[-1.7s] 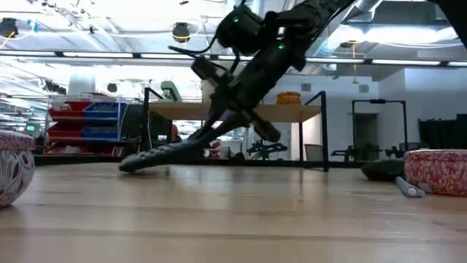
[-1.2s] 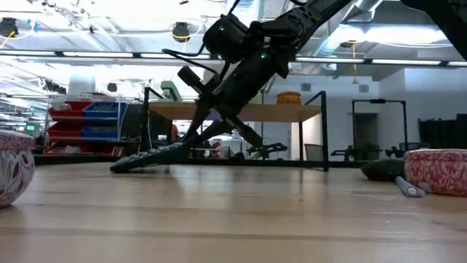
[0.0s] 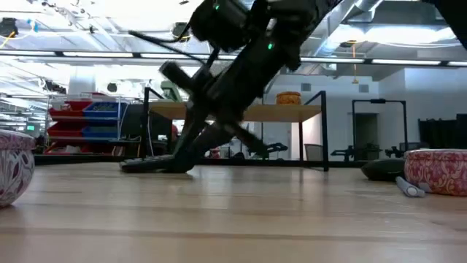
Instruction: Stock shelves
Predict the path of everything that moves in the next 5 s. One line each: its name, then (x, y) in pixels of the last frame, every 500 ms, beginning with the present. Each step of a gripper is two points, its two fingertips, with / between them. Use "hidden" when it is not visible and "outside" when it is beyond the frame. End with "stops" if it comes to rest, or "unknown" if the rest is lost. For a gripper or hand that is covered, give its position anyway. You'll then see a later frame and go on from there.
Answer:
black calculator: (161, 162) (162, 162) (162, 160) (162, 159) (162, 159) (162, 159) (159, 159) (146, 159) stops
black robot gripper: (174, 156)/(178, 162) (170, 165)/(175, 168) (190, 161)/(194, 164) (198, 159)/(201, 158) (197, 155)/(199, 156) (195, 154)/(198, 155) (191, 155)/(194, 157) (177, 163)/(181, 165) (178, 159)/(182, 161) (145, 168)/(151, 169) (142, 170)/(147, 171)

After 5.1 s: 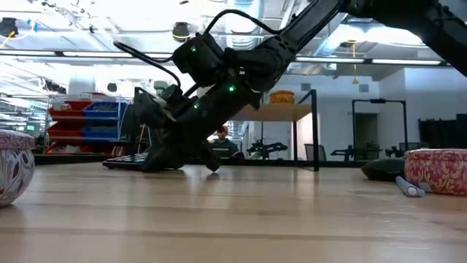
black calculator: (145, 159) (162, 159) (163, 159) (163, 159) (161, 159) (158, 159) (158, 159) (158, 159) (163, 159) stops
black robot gripper: (141, 170)/(147, 171) (156, 168)/(162, 169) (188, 170)/(192, 171) (196, 167)/(199, 168) (190, 167)/(194, 167) (190, 165)/(194, 166) (155, 155)/(160, 156) (153, 167)/(158, 168) (165, 167)/(170, 168) (175, 102)/(180, 104) outside

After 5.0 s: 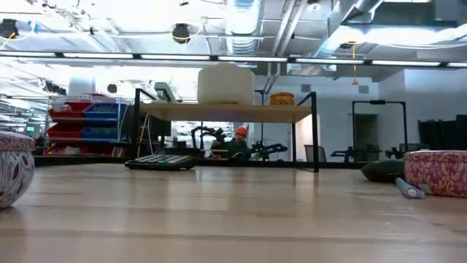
red floral round tin: (441, 172) (441, 172) (441, 172) (436, 164) (443, 170) (444, 171) (398, 144) (274, 97) (247, 146) (253, 153) (258, 159)
light blue pen: (408, 187) (408, 187) (408, 187) (409, 188) (396, 186) (386, 183) stops
black robot gripper: outside (423, 24)/(428, 24) (452, 115)/(461, 115) (447, 180)/(454, 172) (458, 185)/(451, 174) (464, 186)/(445, 174) (415, 161)/(403, 155) (255, 104)/(286, 119) (230, 155)/(261, 159) (222, 139)/(253, 147) (215, 124)/(245, 134)

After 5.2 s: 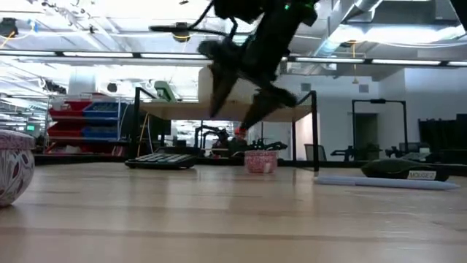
red floral round tin: (260, 161) (261, 161) (268, 162) (284, 162) (294, 162) stops
black robot gripper: (212, 118)/(242, 129) (225, 163)/(233, 165) (245, 172)/(248, 172) (270, 172)/(273, 172) (285, 171)/(288, 171) (284, 131)/(288, 131) (316, 94)/(320, 94) (343, 118)/(348, 117) (325, 184)/(322, 181) (324, 159)/(321, 156) (328, 175)/(324, 172)

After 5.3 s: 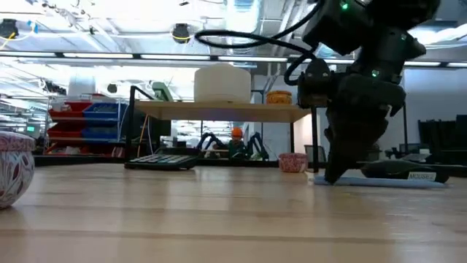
light blue pen: (377, 183) (372, 181) (367, 180) (364, 180) (363, 180) (363, 181) (363, 181) (363, 181) (387, 178) (366, 180) (365, 184)
black computer mouse: (404, 170) (404, 170) (404, 170) (404, 170) (404, 170) (407, 171) (412, 171) (414, 172) stops
black robot gripper: (330, 184)/(326, 181) (321, 183)/(318, 180) (313, 183)/(309, 180) (313, 176)/(308, 171) (308, 184)/(304, 179) (304, 184)/(300, 179) (308, 184)/(304, 179) (312, 185)/(308, 180) (311, 184)/(307, 179) (303, 145)/(299, 140) (311, 129)/(307, 126)

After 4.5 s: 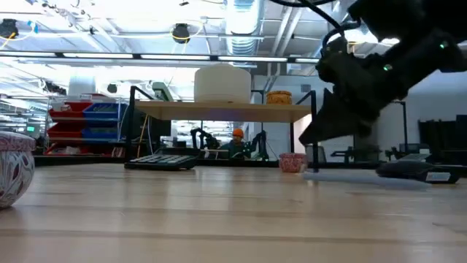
light blue pen: (366, 180) (365, 184) (352, 184) (339, 184) (337, 184) (336, 183) (336, 183) (337, 183) (338, 183) (324, 182) (314, 180)
black robot gripper: (303, 145)/(299, 140) (311, 129)/(307, 126) (316, 158)/(306, 151) (322, 187)/(305, 176) (296, 183)/(288, 174) (291, 149)/(286, 143) (287, 116)/(283, 113) (302, 146)/(296, 141) (317, 175)/(310, 169) (305, 149)/(300, 144) (295, 139)/(291, 135)

